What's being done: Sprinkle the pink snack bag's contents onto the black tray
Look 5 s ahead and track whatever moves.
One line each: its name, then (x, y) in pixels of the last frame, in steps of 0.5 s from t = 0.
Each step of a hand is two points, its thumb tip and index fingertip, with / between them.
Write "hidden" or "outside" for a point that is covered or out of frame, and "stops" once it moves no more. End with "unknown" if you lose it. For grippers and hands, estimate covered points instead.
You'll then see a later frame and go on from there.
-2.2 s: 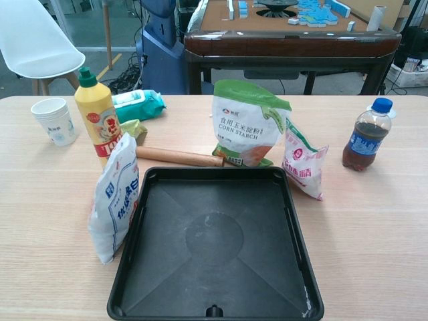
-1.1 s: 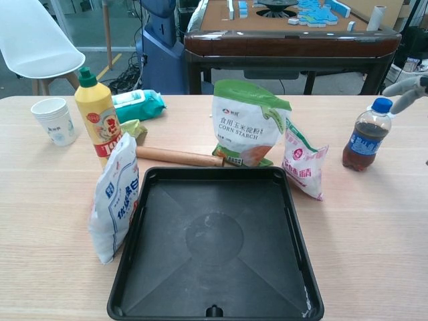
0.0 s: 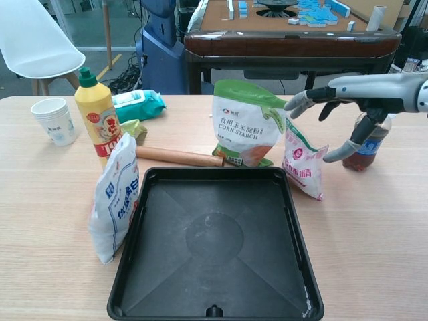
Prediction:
pink snack bag: (303, 162) (303, 162) (303, 162) (302, 167) (316, 174) (312, 182) (306, 189) stops
five-fingered robot hand: (324, 159)/(284, 108) (334, 172)/(297, 124) (321, 183)/(296, 130) (313, 185)/(292, 142) (321, 187)/(310, 151) (318, 192)/(308, 158) (316, 196)/(302, 160) (325, 194)/(303, 148) (323, 195)/(293, 154) (320, 201)/(296, 159) (324, 208)/(297, 161)

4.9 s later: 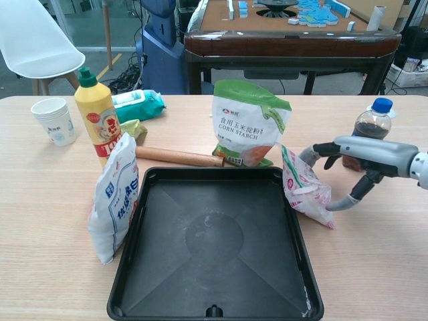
pink snack bag: (306, 189) (306, 189) (304, 188) (303, 184) (311, 165) (305, 141) (291, 135) (270, 139) (259, 146) (252, 149) (252, 147)
green and white corn starch bag: (248, 124) (248, 124) (248, 124) (248, 124) (248, 124) (248, 124) (245, 124) (229, 128) (225, 130) (232, 121) (234, 120)
five-fingered robot hand: (326, 208)/(298, 162) (319, 210)/(296, 162) (315, 213)/(298, 165) (312, 208)/(300, 164) (318, 189)/(307, 146) (319, 162)/(298, 120) (312, 150)/(280, 116) (296, 146)/(261, 118) (289, 142)/(250, 120) (278, 139)/(242, 125) (274, 142)/(241, 124)

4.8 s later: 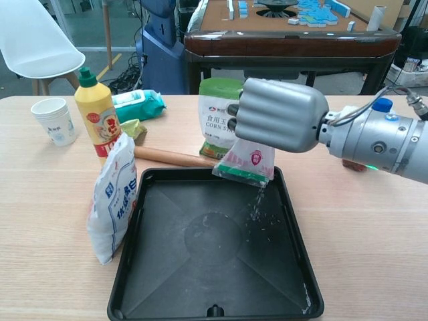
pink snack bag: (249, 152) (255, 140) (267, 125) (293, 114) (320, 126) (330, 153) (321, 174) (312, 186) (307, 187) stops
five-fingered robot hand: (272, 142)/(236, 130) (277, 143)/(247, 114) (281, 144)/(265, 100) (293, 142)/(296, 93) (316, 153)/(325, 105) (329, 178)/(334, 130) (321, 196)/(320, 150) (314, 207)/(310, 162) (314, 211)/(303, 158) (326, 192)/(305, 127) (382, 153)/(360, 82)

